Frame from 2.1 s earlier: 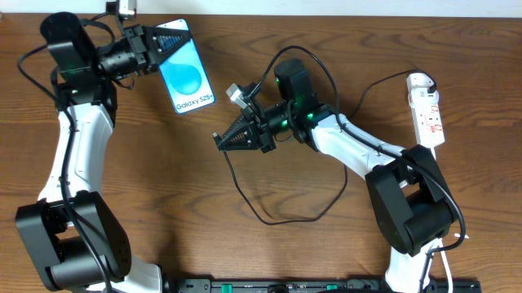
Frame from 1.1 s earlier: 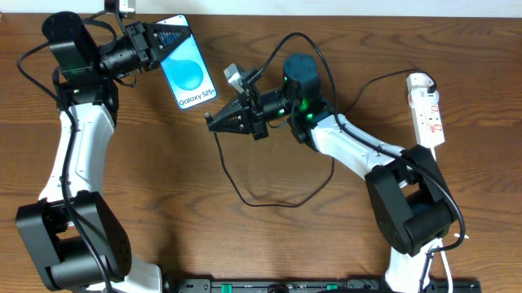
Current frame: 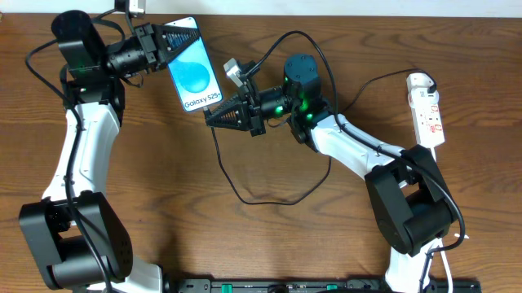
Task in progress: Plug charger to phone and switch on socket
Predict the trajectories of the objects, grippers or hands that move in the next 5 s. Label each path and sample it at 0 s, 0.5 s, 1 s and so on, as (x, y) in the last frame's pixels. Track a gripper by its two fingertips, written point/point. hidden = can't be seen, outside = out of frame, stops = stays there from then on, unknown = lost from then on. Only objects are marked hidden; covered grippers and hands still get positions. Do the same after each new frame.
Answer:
robot's right gripper: (203, 122)/(203, 122) (203, 122)/(203, 122) (203, 123)/(203, 123) (203, 123)/(203, 123) (202, 124)/(202, 124) (202, 123)/(202, 123) (201, 119)/(201, 119) (203, 115)/(203, 115) (202, 113)/(202, 113) (202, 108)/(202, 108) (202, 106)/(202, 106)

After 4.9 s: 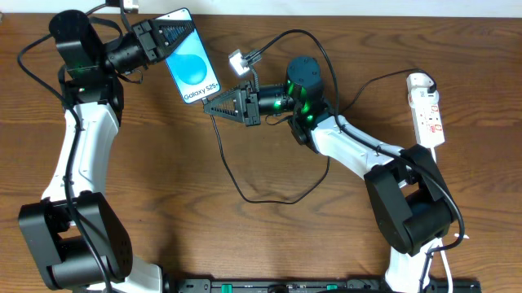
blue-screen Galaxy smartphone: (187, 56) (186, 55) (186, 56) (181, 56) (168, 57) (162, 58) (162, 60) (164, 68) (173, 98) (183, 126) (186, 144)
black charging cable: (325, 174) (325, 174) (325, 174) (324, 173) (317, 174) (314, 174) (313, 175) (313, 177) (314, 185) (323, 199) (325, 209)
robot's left gripper: (193, 27)/(194, 26) (192, 25)/(193, 25) (192, 25)/(193, 25) (185, 25)/(186, 25) (177, 26)/(177, 26) (166, 29)/(167, 28) (166, 29)/(167, 29) (168, 36)/(169, 36) (173, 70)/(174, 69) (182, 105)/(183, 105) (181, 125)/(182, 124)
robot's right gripper: (202, 107)/(202, 107) (202, 105)/(202, 105) (202, 105)/(202, 105) (203, 103)/(205, 94) (209, 101)/(211, 87) (230, 100)/(243, 98) (243, 114)/(267, 113) (274, 98)/(309, 94) (283, 93)/(321, 89) stops

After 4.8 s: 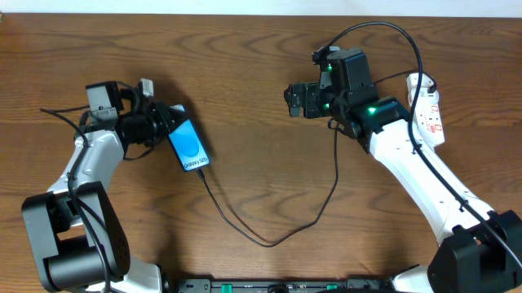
blue-screen Galaxy smartphone: (186, 138) (187, 152) (186, 156) (186, 158) (186, 161) (186, 165) (188, 168) stops
black charging cable: (325, 205) (325, 214) (325, 216) (325, 218) (326, 219) (327, 222) (327, 224) (328, 224) stops
robot's left gripper: (181, 116)/(182, 115) (181, 132)/(182, 132) (180, 138)/(180, 137) (179, 138)/(180, 137) (180, 142)/(181, 141) (180, 150)/(181, 149) (181, 150)/(182, 150) (180, 151)/(182, 149) (179, 152)/(186, 145) (176, 153)/(192, 140) (174, 155)/(192, 139)

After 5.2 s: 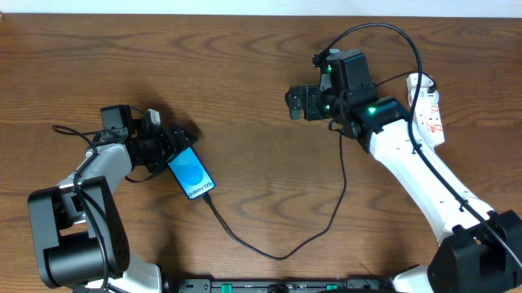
robot's left gripper: (173, 156)/(191, 139) (169, 157)/(190, 139) (168, 158)/(189, 139) (165, 161)/(187, 141) (162, 164)/(185, 143) (162, 164)/(184, 143) (160, 167)/(183, 145) (160, 167)/(183, 145) (154, 171)/(178, 149) (143, 182)/(170, 159) (133, 158)/(164, 138)

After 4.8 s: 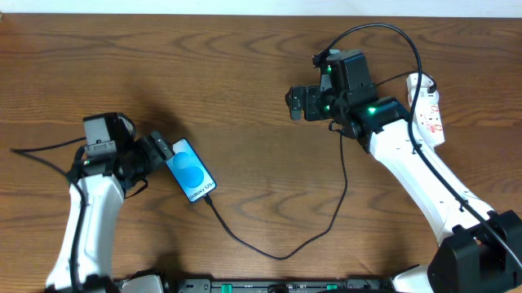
robot's left gripper: (137, 165)/(166, 144) (142, 138)/(177, 123) (142, 127)/(183, 117) stops
robot's right gripper: (286, 98)/(324, 95) (286, 98)/(324, 95) (286, 100)/(325, 97) (287, 103)/(325, 100) (324, 105)/(356, 107) (377, 76)/(410, 79) (390, 64)/(424, 69) (411, 77)/(444, 85) (430, 84)/(464, 93) (416, 103)/(447, 110) (416, 99)/(446, 105)

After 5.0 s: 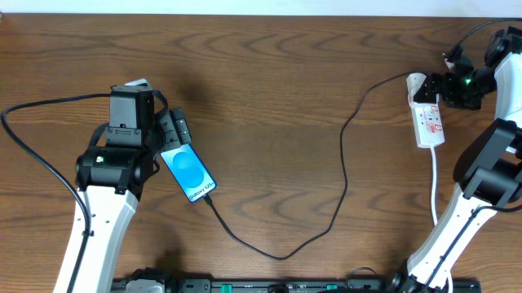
robot's right gripper: (416, 99)/(446, 105) (414, 95)/(444, 101) (409, 102)/(437, 109) (407, 101)/(434, 108) stops

